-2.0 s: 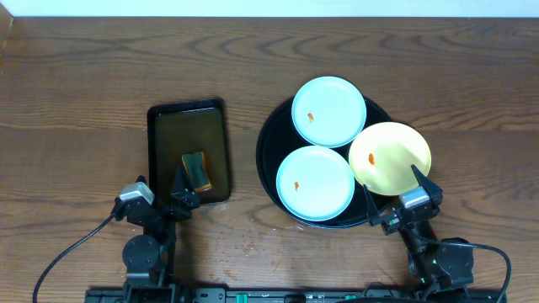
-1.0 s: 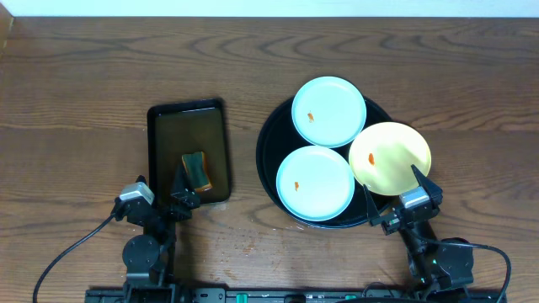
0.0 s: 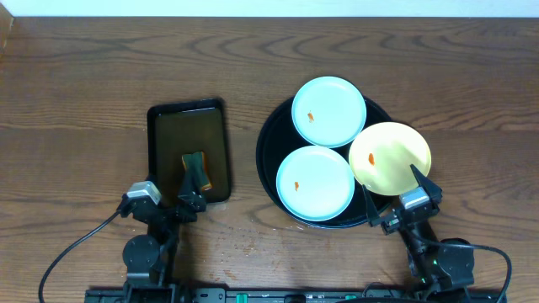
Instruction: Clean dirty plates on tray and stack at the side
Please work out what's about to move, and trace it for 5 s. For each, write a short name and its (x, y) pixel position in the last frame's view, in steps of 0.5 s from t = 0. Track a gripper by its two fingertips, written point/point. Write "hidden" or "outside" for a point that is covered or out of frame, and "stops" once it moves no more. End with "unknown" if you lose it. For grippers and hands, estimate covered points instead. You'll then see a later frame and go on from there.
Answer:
green and orange sponge: (196, 172) (196, 172) (196, 172) (196, 172) (196, 172) (197, 175) (198, 176) (195, 170) (196, 172) (194, 163) (226, 157)
robot's left gripper: (158, 166)/(197, 166) (148, 145)/(193, 149) (168, 134)/(209, 128) (191, 152)/(209, 146) (200, 153)/(202, 153) (184, 163)/(207, 155) (204, 174)/(206, 173) (185, 158)/(205, 151) (200, 159)/(202, 158) (195, 149)/(197, 149) (230, 144)/(232, 144)
robot's right gripper: (364, 186)/(408, 166) (373, 175)/(421, 151) (352, 126)/(394, 111) (340, 131)/(375, 121) (340, 132)/(375, 122) (340, 131)/(375, 121) (339, 129)/(375, 118) (339, 129)/(375, 118) (339, 129)/(376, 118) (345, 159)/(369, 159) (341, 191)/(358, 193)

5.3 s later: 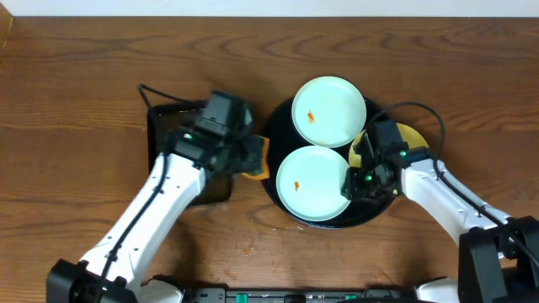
green and orange sponge: (255, 157) (284, 175) (304, 186) (285, 161) (259, 138) (220, 153) (188, 166) stops
light blue plate: (315, 183) (314, 183) (313, 183) (312, 182) (311, 181) (311, 181) (311, 181) (316, 176) (326, 166) (329, 159) (323, 149)
robot's left gripper: (268, 149)/(270, 149) (309, 164)/(311, 165) (319, 184)/(321, 184) (293, 161)/(295, 161) (264, 137)/(266, 137) (182, 128)/(184, 128) (183, 151)/(201, 146) (186, 141)/(212, 134) (183, 142)/(216, 134) stops
robot's right gripper: (343, 193)/(355, 195) (347, 188)/(347, 188) (347, 188)/(347, 188) (347, 188)/(347, 188) (347, 188)/(347, 188) (346, 188)/(346, 188) (346, 188)/(346, 188) (347, 189)/(347, 189) (368, 159)/(368, 159) (363, 149)/(363, 149) (350, 142)/(350, 142)

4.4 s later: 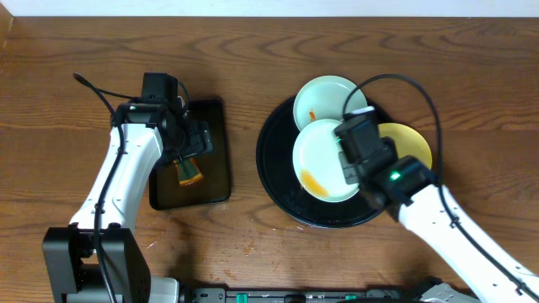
light blue plate: (330, 161) (324, 150) (317, 148) (315, 147) (316, 150) (352, 146) (414, 150) (479, 165) (524, 171) stops
yellow plate: (391, 160) (391, 159) (391, 159) (391, 159) (391, 159) (391, 159) (399, 159) (418, 165) (430, 173) (428, 171) (412, 163)
robot's right gripper: (366, 149)/(366, 149) (352, 145)/(352, 145) (339, 139)/(339, 139) (340, 139)/(340, 139) (335, 136)/(335, 136) (382, 135)/(382, 135) (475, 145)/(475, 145) (494, 152)/(494, 152) (480, 176)/(491, 189) (461, 186)/(471, 199) (452, 181)/(452, 181)

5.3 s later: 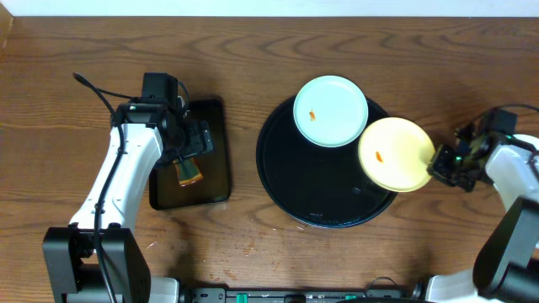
green and orange sponge: (188, 167) (188, 167) (188, 167) (188, 168) (189, 168) (190, 169) (187, 174) (186, 180) (186, 186) stops
light blue plate: (331, 111) (317, 110) (316, 110) (315, 109) (313, 104) (311, 100) stops
yellow plate: (397, 154) (352, 174) (341, 181) (339, 178) (337, 174) (334, 169) stops
robot's left gripper: (182, 143)/(216, 133) (182, 143)/(216, 133) (182, 143)/(216, 133) (182, 137)/(217, 128) (176, 150)/(207, 137) (195, 160)/(197, 160) (181, 148)/(203, 141) (192, 148)/(193, 148) (176, 163)/(199, 156) (190, 169)/(193, 168) (175, 164)/(201, 156)
robot's right gripper: (431, 173)/(431, 173) (383, 181)/(385, 182) (374, 168)/(384, 168) (370, 168)/(370, 168) stops

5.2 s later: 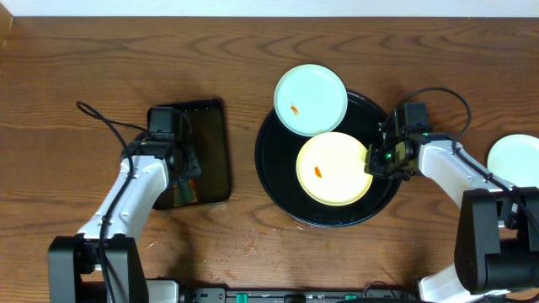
green and orange sponge: (185, 186) (187, 180) (189, 171) (193, 165) (230, 152) (267, 140) (288, 142) (300, 154) (302, 156) (263, 127) (210, 132)
robot's left gripper: (179, 161)/(196, 156) (191, 167)/(193, 166) (185, 157)/(199, 154) (191, 159)/(199, 157) (192, 163)/(194, 163) (252, 124)/(254, 124) (341, 154)/(342, 154) (341, 172)/(343, 172) (310, 155)/(311, 155) (279, 140)/(280, 141) (189, 131)/(191, 130)

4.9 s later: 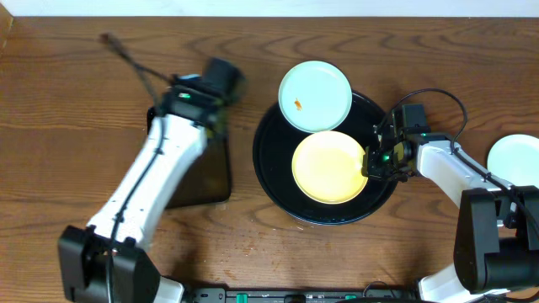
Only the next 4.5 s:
green and orange sponge: (216, 122) (185, 174) stops
yellow plate: (330, 167) (330, 167) (341, 164) (352, 160) (351, 163) (341, 173) (337, 178) (337, 176) (364, 164) (371, 161)
robot's left gripper: (198, 122)/(200, 122) (183, 154)/(204, 147) (219, 142)/(242, 138) (219, 143)/(252, 140) stops
robot's right gripper: (366, 172)/(366, 172) (366, 172)/(366, 172) (367, 172)/(367, 172) (393, 157)/(393, 157) (387, 152)/(387, 152) (381, 167)/(381, 167) (363, 169)/(376, 168) (372, 171)/(372, 171) (393, 144)/(393, 144) (399, 152)/(401, 152)

